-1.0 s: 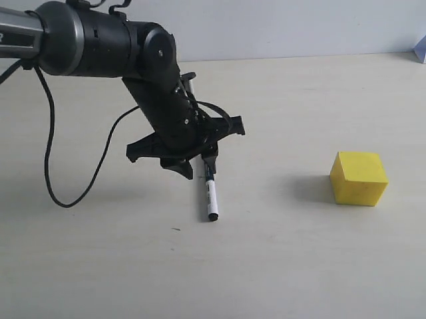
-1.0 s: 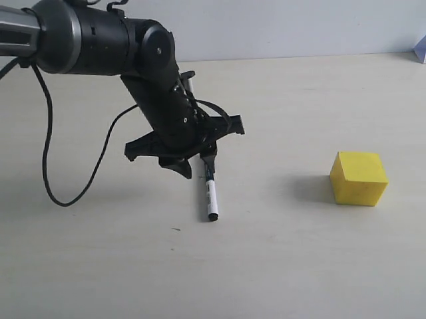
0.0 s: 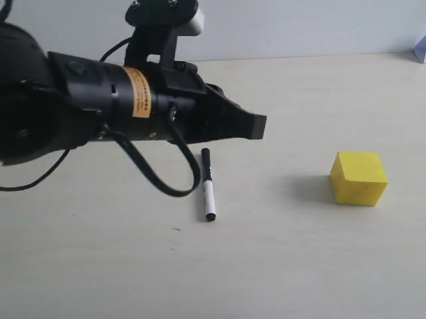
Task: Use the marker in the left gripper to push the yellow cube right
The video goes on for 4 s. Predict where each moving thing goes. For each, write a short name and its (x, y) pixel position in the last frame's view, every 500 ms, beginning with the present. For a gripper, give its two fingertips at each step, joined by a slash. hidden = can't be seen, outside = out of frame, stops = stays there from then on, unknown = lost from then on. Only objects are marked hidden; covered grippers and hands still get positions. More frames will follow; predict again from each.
robot's left gripper: (236, 117)/(237, 117) (226, 123)/(226, 123) (153, 174)/(153, 174) (7, 122)/(7, 121) outside outside outside stops

